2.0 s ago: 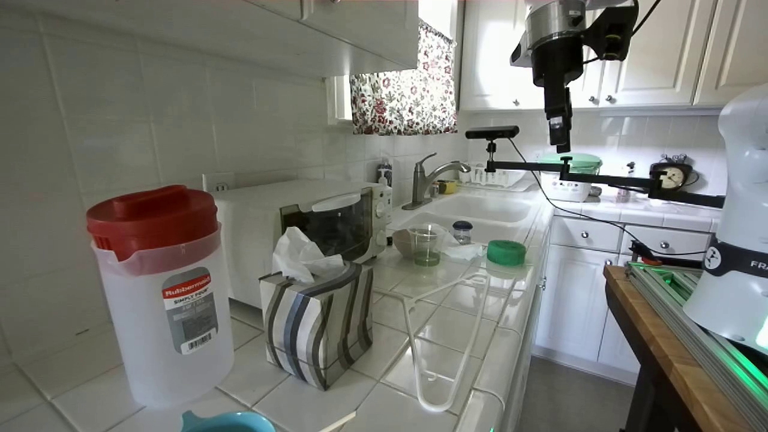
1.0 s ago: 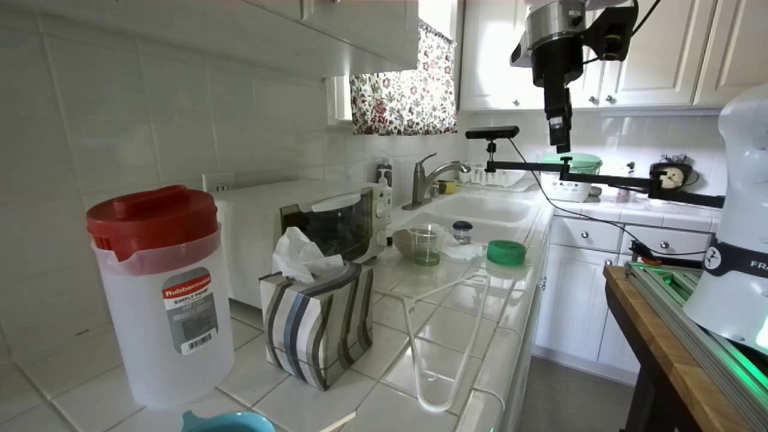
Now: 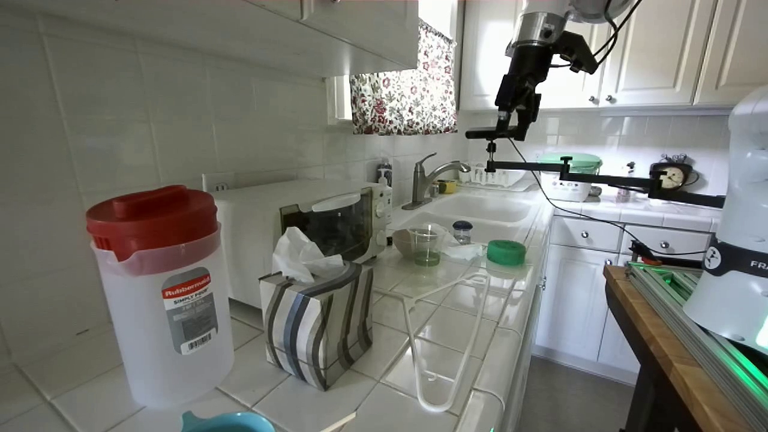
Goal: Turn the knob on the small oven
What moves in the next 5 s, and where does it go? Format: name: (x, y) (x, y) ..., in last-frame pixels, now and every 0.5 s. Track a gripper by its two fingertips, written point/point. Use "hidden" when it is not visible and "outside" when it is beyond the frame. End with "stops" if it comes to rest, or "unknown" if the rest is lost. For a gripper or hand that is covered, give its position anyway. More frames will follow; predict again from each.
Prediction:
gripper: (518, 140)/(501, 134) (514, 139)/(497, 132) (496, 137)/(478, 131) (479, 144)/(463, 141) (453, 145)/(439, 146) (452, 146)/(438, 148) (445, 143)/(432, 145) (431, 146)/(421, 150) (427, 152)/(422, 163) (412, 149)/(409, 164) (402, 155)/(401, 171)

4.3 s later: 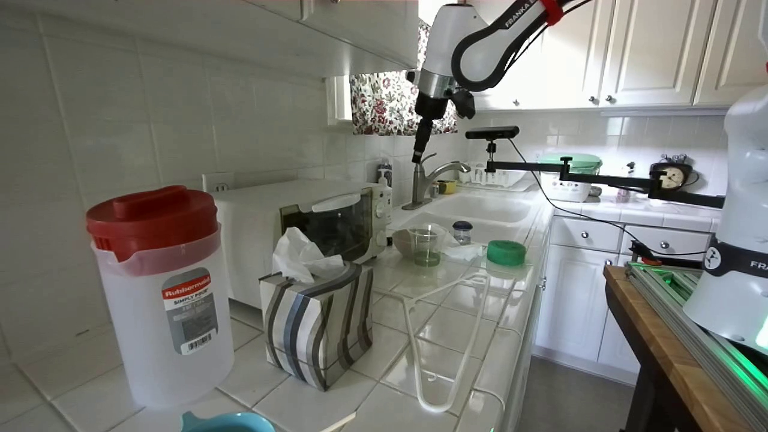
gripper: (419, 147)/(416, 161) (405, 153)/(403, 169) (400, 155)/(399, 173) (395, 161)/(395, 180) (395, 166)/(395, 186) (394, 170)/(394, 190) (394, 174)/(396, 195) (393, 178)/(396, 200) (394, 181)/(393, 204) stops

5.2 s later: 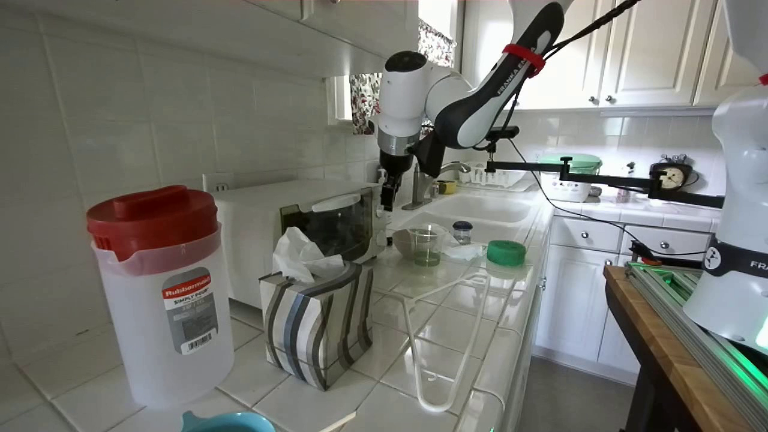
gripper: (395, 184)/(388, 208) (391, 188)/(384, 212) (387, 191)/(380, 216) (386, 192)/(379, 216) (384, 198)/(379, 214) stops

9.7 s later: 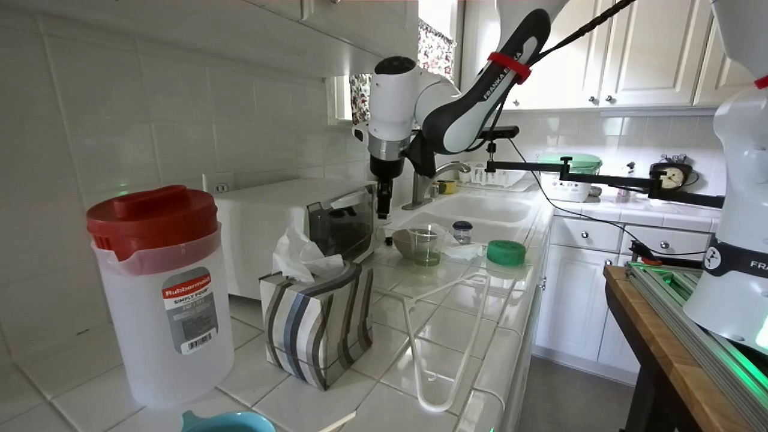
gripper: (383, 193)/(382, 216) (387, 203)/(387, 219) (387, 202)/(387, 220) (384, 200)/(384, 216) (382, 198)/(382, 215) (381, 201)/(381, 215) (381, 208)/(380, 213) (382, 216)/(382, 219) (380, 211)/(380, 228) (376, 196)/(374, 220) (378, 195)/(374, 215)

